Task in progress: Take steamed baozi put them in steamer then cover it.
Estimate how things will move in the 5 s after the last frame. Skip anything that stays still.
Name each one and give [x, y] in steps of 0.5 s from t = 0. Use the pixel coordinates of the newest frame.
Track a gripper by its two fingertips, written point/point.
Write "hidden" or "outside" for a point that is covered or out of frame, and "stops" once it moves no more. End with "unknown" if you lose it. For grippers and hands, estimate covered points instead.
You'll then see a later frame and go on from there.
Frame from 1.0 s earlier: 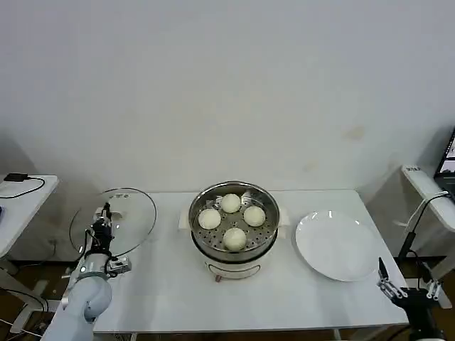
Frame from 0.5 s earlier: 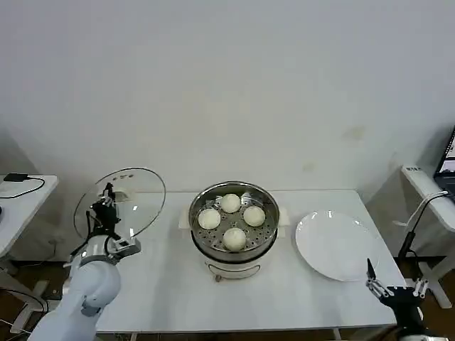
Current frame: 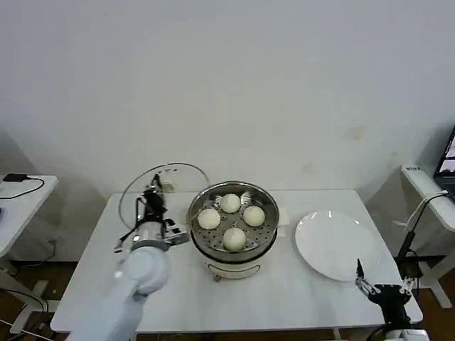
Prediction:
glass lid with white handle: [165, 199] [203, 201] [225, 207] [228, 210] [230, 213] [233, 215] stops
robot's left gripper: [161, 176]/[161, 176] [202, 176]/[202, 176] [226, 183]/[226, 183] [231, 190]/[231, 190] [235, 191]/[235, 191] [237, 193]/[237, 193] [235, 184]/[236, 202] [234, 184]/[236, 202] [234, 184]/[238, 203] [204, 190]/[219, 208] [118, 204]/[149, 211]
robot's right gripper: [363, 255]/[395, 255] [354, 254]/[386, 253] [351, 255]/[382, 254] [348, 257]/[378, 256] [346, 258]/[376, 256] [343, 258]/[373, 256] [341, 258]/[371, 256] [339, 259]/[368, 256] [340, 261]/[370, 259] [336, 264]/[366, 261] [331, 268]/[360, 263]

